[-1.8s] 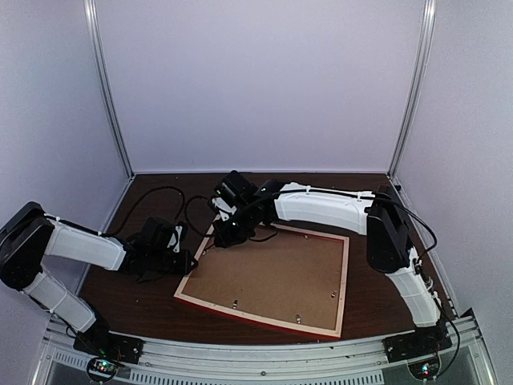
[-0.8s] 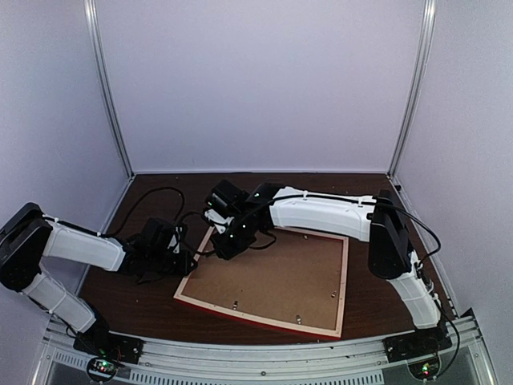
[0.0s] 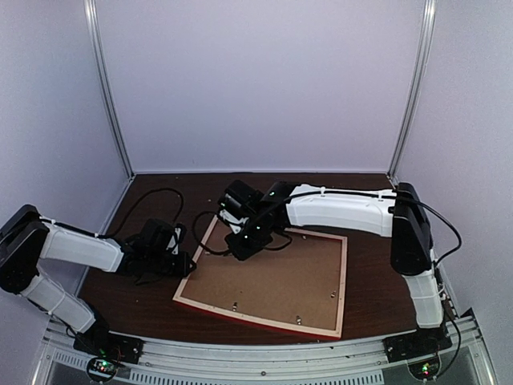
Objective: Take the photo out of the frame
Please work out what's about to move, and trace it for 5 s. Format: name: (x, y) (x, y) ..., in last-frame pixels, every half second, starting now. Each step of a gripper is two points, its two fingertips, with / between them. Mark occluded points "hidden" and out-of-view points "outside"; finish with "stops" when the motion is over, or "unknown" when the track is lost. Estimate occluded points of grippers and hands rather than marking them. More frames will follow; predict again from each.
red-handled screwdriver: (236, 251) (265, 245) (278, 242) (275, 234) (259, 233) (252, 233) (250, 233) (251, 233) (249, 230) (246, 231) (244, 233)
robot's left gripper: (191, 269)/(194, 269) (178, 274)/(190, 274) (185, 242)/(199, 243) (197, 242)/(204, 243) (195, 247)/(200, 247) (192, 251)/(197, 251) stops
robot's right gripper: (237, 254)/(241, 251) (267, 245)/(271, 242) (278, 243)/(283, 240) (274, 234)/(279, 232) (256, 235)/(260, 233) (251, 237)/(256, 235) (251, 235)/(255, 234) (251, 235)/(256, 234) (247, 235)/(251, 233) (244, 236)/(248, 234) (243, 237)/(247, 235)

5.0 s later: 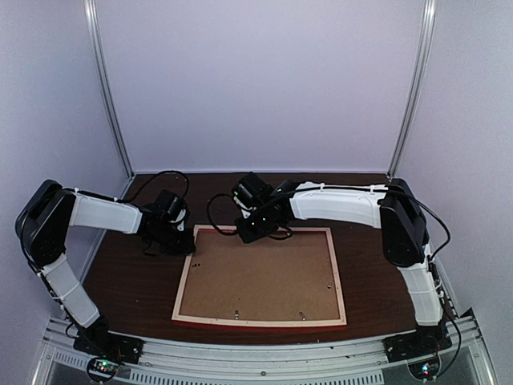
red-handled screwdriver: (244, 233) (229, 245) (229, 246) (249, 234) (248, 231) (247, 227) (246, 226) (245, 230) (248, 231) (255, 232) (252, 235)
robot's right gripper: (243, 237)/(247, 235) (227, 251)/(232, 249) (229, 250)/(234, 248) (248, 235)/(253, 234) (244, 234)/(249, 232) (245, 229)/(249, 228) (242, 231)/(246, 229) (242, 235)/(247, 233) (247, 233)/(251, 231) (253, 234)/(257, 232) (248, 239)/(252, 237)

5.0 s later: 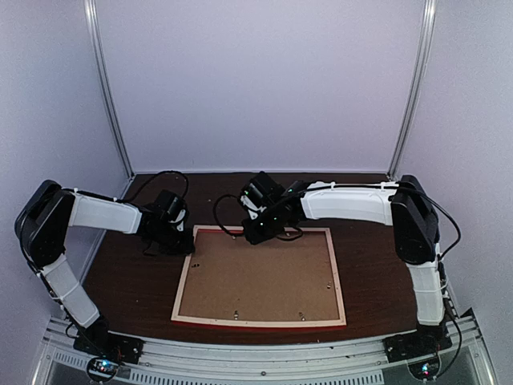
red-handled screwdriver: (252, 235) (260, 232) (282, 231) (301, 227) (301, 229) (299, 231) (301, 232) (300, 230) (293, 229) (280, 233) (271, 238)
robot's left gripper: (189, 251)/(194, 251) (187, 253)/(192, 253) (176, 248)/(189, 250) (204, 214)/(215, 217) (215, 226)/(223, 229) (210, 242)/(217, 244) stops
robot's right gripper: (248, 239)/(252, 237) (258, 235)/(263, 233) (281, 228)/(286, 225) (298, 227)/(303, 225) (293, 233)/(297, 231) (298, 233)/(303, 231) (303, 234)/(307, 232) (299, 233)/(304, 231) (293, 233)/(298, 231) (282, 234)/(287, 232) (272, 241)/(277, 239)

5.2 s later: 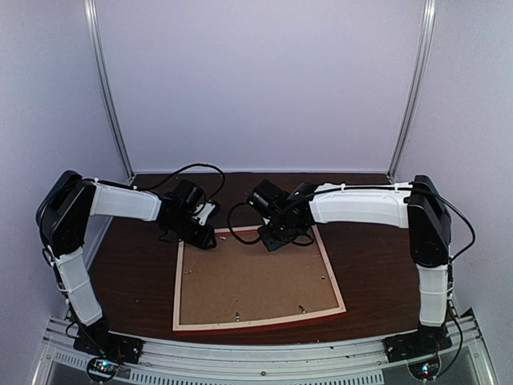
red-handled screwdriver: (268, 240) (269, 236) (278, 225) (314, 217) (361, 211) (378, 213) (385, 218) (381, 226) (379, 231) (376, 238) (378, 239)
robot's left gripper: (210, 244)/(216, 246) (207, 244)/(213, 247) (200, 219)/(210, 221) (187, 199)/(200, 201) (157, 210)/(172, 212) (125, 214)/(155, 220) (112, 216)/(143, 226) (113, 217)/(144, 228) (113, 217)/(143, 228) (113, 217)/(143, 228) (118, 219)/(146, 231)
robot's right gripper: (272, 242)/(276, 239) (271, 242)/(276, 239) (275, 218)/(281, 216) (294, 198)/(300, 195) (359, 191)/(364, 190) (379, 199)/(384, 199) (379, 216)/(383, 218) (374, 221)/(378, 223) (374, 230)/(379, 233) (374, 236)/(380, 238) (375, 236)/(381, 238)

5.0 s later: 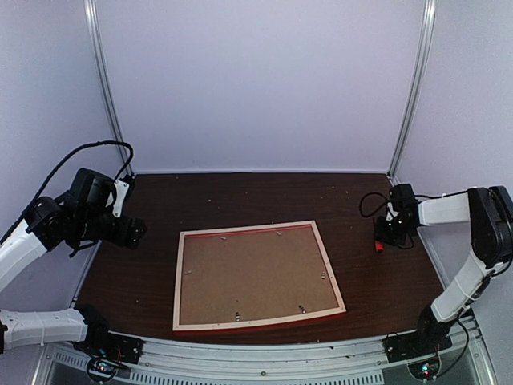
robot's left gripper: (117, 219)/(146, 230) (147, 223)/(167, 233) (202, 244)/(215, 262) (276, 292)/(281, 315) (280, 312)/(280, 334) (282, 315)/(281, 331) (286, 315)/(287, 328) (287, 318)/(288, 323) (281, 319)/(282, 323) (281, 314)/(281, 319) (278, 313)/(279, 318)
robot's right gripper: (375, 236)/(381, 238) (375, 218)/(387, 222) (357, 229)/(372, 231) (353, 243)/(368, 245) (350, 249)/(364, 251) (348, 250)/(363, 251) (348, 251)/(362, 251) (346, 252)/(362, 253) (331, 281)/(352, 288) (318, 288)/(334, 301) (310, 288)/(320, 300)

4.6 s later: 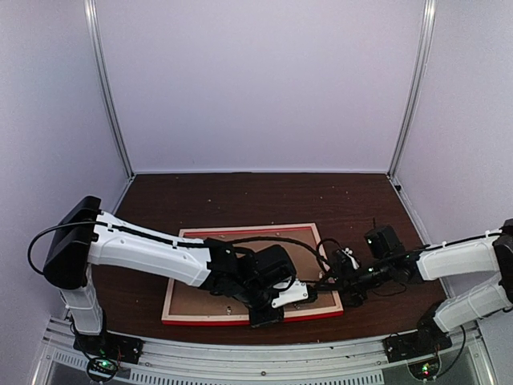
red wooden picture frame: (250, 273) (248, 268) (246, 263) (247, 259) (255, 242) (273, 204) (288, 168) (279, 148) (261, 164) (243, 195) (235, 220)
brown backing board: (250, 273) (248, 268) (246, 263) (247, 259) (255, 242) (273, 204) (288, 169) (279, 150) (259, 173) (242, 210) (235, 228)
pale landscape photo: hidden hidden hidden hidden hidden hidden hidden hidden hidden (242, 207) (235, 225)
robot's left gripper: (280, 314)/(281, 319) (277, 312)/(277, 316) (274, 306)/(275, 311) (273, 302)/(274, 308) (279, 279)/(284, 300) (245, 258)/(256, 287) (200, 233)/(222, 259) (163, 220)/(191, 235) (137, 216)/(165, 223) (107, 202)/(134, 199) (125, 208)/(146, 198)
robot's right gripper: (314, 289)/(328, 302) (311, 286)/(319, 296) (313, 277)/(316, 283) (314, 273)/(316, 276) (325, 252)/(328, 255) (341, 212)/(346, 213) (352, 180)/(358, 179) (336, 166)/(342, 162) (306, 184)/(311, 178) (292, 224)/(294, 216) (283, 244)/(284, 235)

